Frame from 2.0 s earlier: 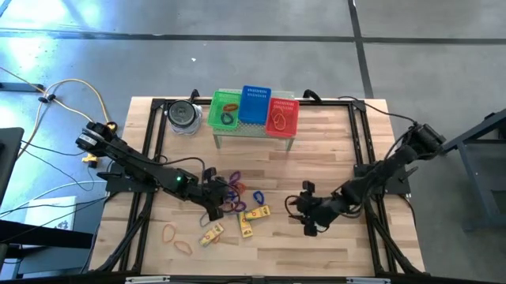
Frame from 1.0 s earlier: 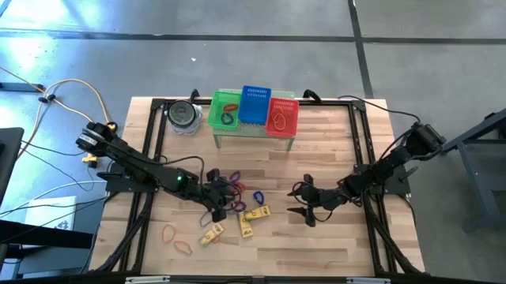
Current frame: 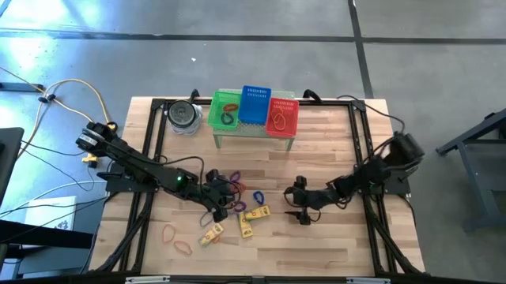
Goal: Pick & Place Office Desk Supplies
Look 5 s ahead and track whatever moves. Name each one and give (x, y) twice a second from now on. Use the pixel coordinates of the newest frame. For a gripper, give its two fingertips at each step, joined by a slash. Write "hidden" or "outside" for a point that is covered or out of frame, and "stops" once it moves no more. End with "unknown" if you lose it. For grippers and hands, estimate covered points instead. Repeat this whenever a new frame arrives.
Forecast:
yellow packaged eraser: (257, 213) (257, 213) (254, 213) (253, 213) (253, 213) (253, 213) (253, 213) (253, 213) (254, 216) (256, 208) (258, 168)
robot's left gripper: (234, 195)/(235, 200) (234, 196)/(235, 201) (234, 196)/(235, 201) (234, 196)/(235, 201) (234, 196)/(235, 201) (232, 202)/(233, 207) stops
robot's right gripper: (283, 212)/(283, 195) (273, 214)/(271, 197) (269, 217)/(267, 201) (270, 218)/(269, 202) (271, 223)/(267, 207) (266, 225)/(263, 208) (262, 219)/(259, 202) (260, 221)/(258, 207) (260, 219)/(259, 213) (261, 215)/(260, 209) (259, 180)/(261, 173)

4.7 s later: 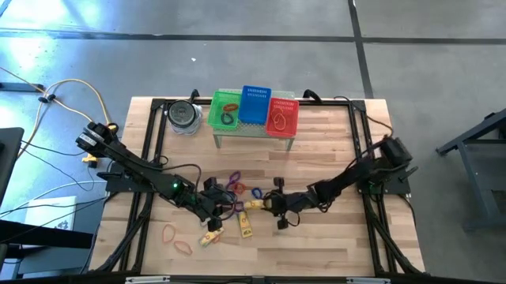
yellow packaged eraser: (257, 204) (259, 143) (258, 102) (255, 96) (255, 103) (255, 112) stops
robot's left gripper: (231, 204)/(232, 209) (231, 206)/(231, 211) (228, 212)/(228, 217) (226, 216)/(226, 221) (226, 216)/(226, 221) (226, 216)/(226, 221) (218, 228)/(217, 233) (224, 214)/(223, 219) (233, 186)/(233, 191) (236, 176)/(235, 189) (236, 166)/(240, 179)
robot's right gripper: (260, 206)/(259, 200) (258, 152)/(262, 145) (251, 105)/(257, 101) (252, 106)/(257, 105) (253, 105)/(261, 103) (238, 101)/(247, 95) (246, 173)/(241, 158) (286, 211)/(287, 198) (291, 211)/(295, 203) (284, 207)/(288, 199) (281, 210)/(285, 201)

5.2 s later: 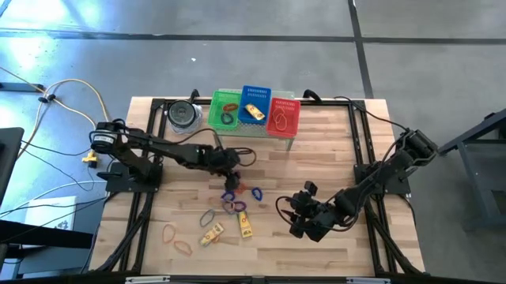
purple hair tie: (235, 177) hidden hidden hidden hidden hidden hidden hidden hidden (226, 129) hidden
robot's left gripper: (235, 166)/(241, 178) (237, 171)/(243, 182) (236, 173)/(243, 183) (236, 173)/(243, 183) (238, 176)/(245, 186) (238, 176)/(245, 185) (238, 177)/(240, 180) (243, 178)/(243, 179) (241, 179)/(241, 179) (227, 126)/(227, 127) (232, 107)/(232, 107)

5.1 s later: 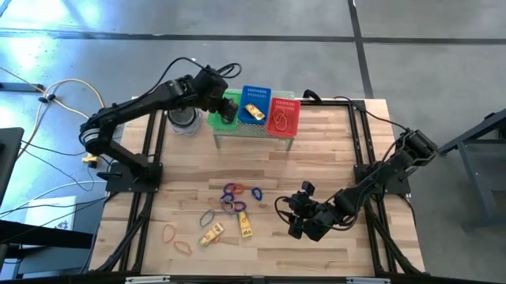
robot's left gripper: (231, 105)/(232, 106) (229, 104)/(233, 106) (226, 102)/(231, 105) (199, 143)/(202, 148) (197, 183)/(196, 190) (209, 188)/(208, 195) (212, 193)/(211, 199) (215, 195)/(214, 201) (216, 196)/(214, 202) (216, 195)/(215, 200) (216, 197)/(216, 197)

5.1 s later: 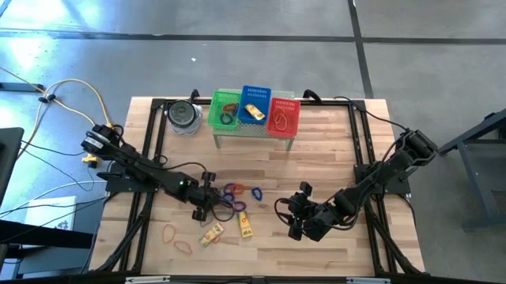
orange rubber band: (218, 204) (222, 197) (232, 195) (239, 195) (244, 196) (246, 197) (247, 197) (249, 198) (263, 189) (286, 155) (282, 138)
robot's left gripper: (215, 197)/(215, 197) (222, 190)/(222, 190) (233, 192)/(233, 192) (238, 195)/(238, 195) (245, 195)/(245, 195) (245, 194)/(245, 194) (245, 194)/(245, 194) (245, 195)/(245, 197) (245, 199)/(245, 213) (244, 203)/(245, 216) (241, 208)/(242, 220)
robot's right gripper: (277, 212)/(280, 203) (277, 213)/(280, 203) (276, 213)/(279, 203) (269, 212)/(272, 201) (255, 206)/(261, 191) (245, 205)/(249, 190) (246, 202)/(247, 196) (247, 200)/(247, 200) (262, 194)/(262, 194) (283, 152)/(283, 152) (283, 123)/(283, 123)

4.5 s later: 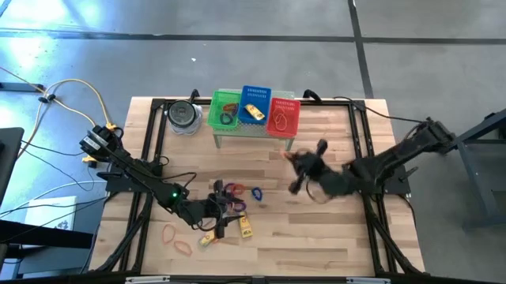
orange rubber band: (286, 155) (282, 138) (278, 122) stops
robot's left gripper: (244, 203)/(245, 216) (241, 208)/(242, 220) (241, 208)/(242, 221) (239, 207)/(240, 220) (239, 206)/(239, 219) (238, 206)/(238, 219) (236, 205)/(237, 218) (236, 206)/(237, 219) (235, 206)/(236, 219) (234, 206)/(235, 219) (236, 201)/(237, 214)
robot's right gripper: (283, 152)/(283, 152) (283, 123)/(283, 123) (277, 119)/(277, 119) (277, 114)/(284, 108) (273, 149)/(275, 139) (275, 192)/(274, 182) (258, 194)/(259, 186) (257, 192)/(259, 183) (256, 195)/(259, 187) (258, 191)/(259, 190) (261, 189)/(261, 189)

